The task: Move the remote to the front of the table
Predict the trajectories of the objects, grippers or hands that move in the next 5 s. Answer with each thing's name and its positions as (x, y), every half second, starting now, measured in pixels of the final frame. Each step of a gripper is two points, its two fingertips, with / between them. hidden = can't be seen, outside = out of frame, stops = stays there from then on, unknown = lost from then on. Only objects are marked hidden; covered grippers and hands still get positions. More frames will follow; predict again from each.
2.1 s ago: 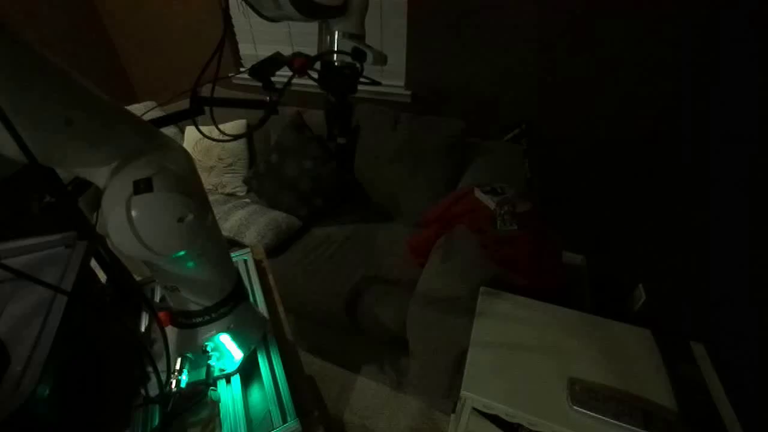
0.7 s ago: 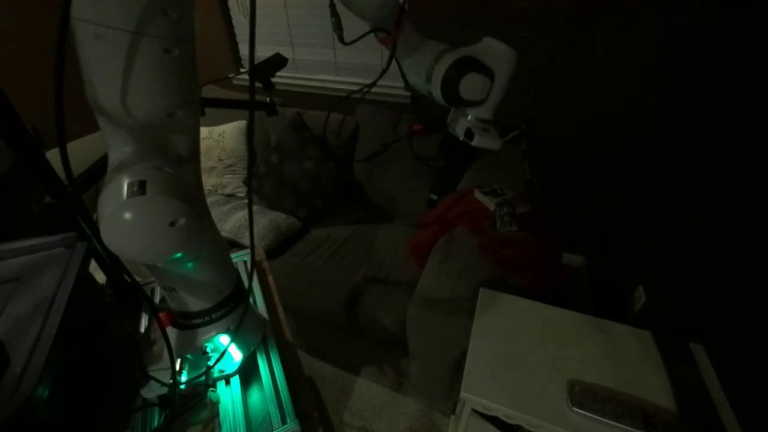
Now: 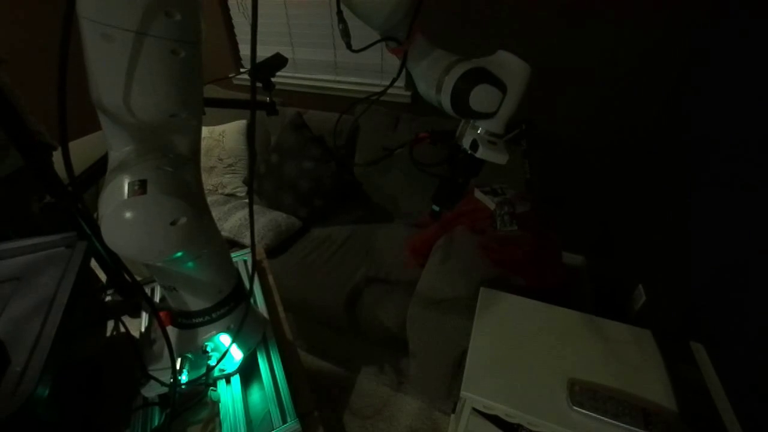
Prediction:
gripper: (434, 219)/(449, 210) (460, 225)/(469, 213) (511, 269)/(523, 251) (560, 305)/(581, 284) (591, 335)/(604, 299) (632, 379)/(642, 329) (646, 391)/(654, 339) outside/(665, 386) outside/(622, 384) (608, 427)/(599, 370) (610, 410)/(600, 357)

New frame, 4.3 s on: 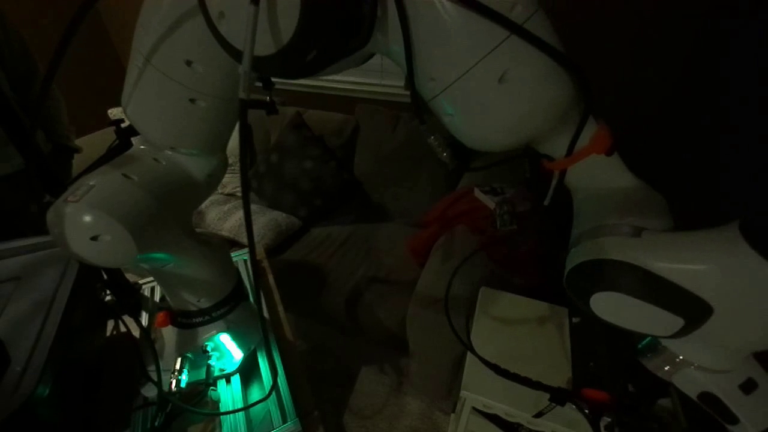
silver remote control: hidden hidden hidden (624, 407) hidden hidden hidden (587, 389) (552, 360) (539, 342) hidden
gripper: (611, 431)/(602, 373) (609, 419)/(600, 364) (617, 414)/(606, 361) (615, 428)/(606, 374) (613, 426)/(607, 384) (623, 427)/(618, 396) outside/(618, 407) (575, 406)/(559, 365) (555, 390)/(538, 351) (509, 336)/(491, 305) (485, 292)/(462, 274)

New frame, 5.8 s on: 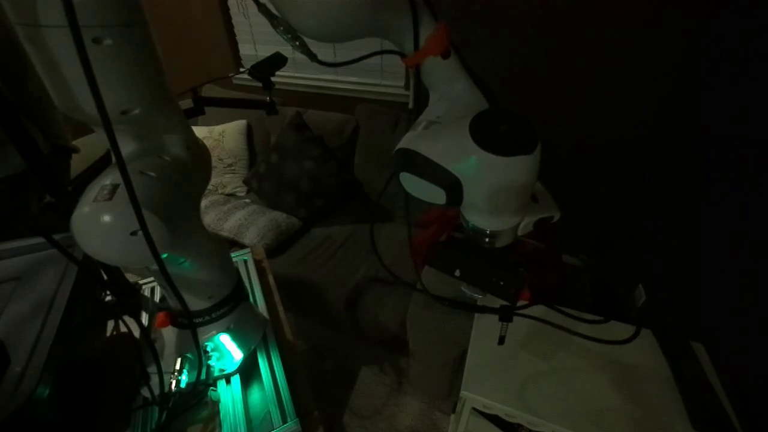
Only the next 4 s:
silver remote control: (486, 269) hidden hidden hidden hidden hidden (491, 311) (488, 319) (486, 323)
gripper: (497, 278)/(472, 268) (528, 273)/(500, 270) (516, 325)/(489, 322) (517, 327)/(490, 324) (519, 327)/(492, 322) (510, 322)/(484, 317) (504, 318)/(479, 312) (501, 324)/(475, 319) (509, 323)/(469, 314)

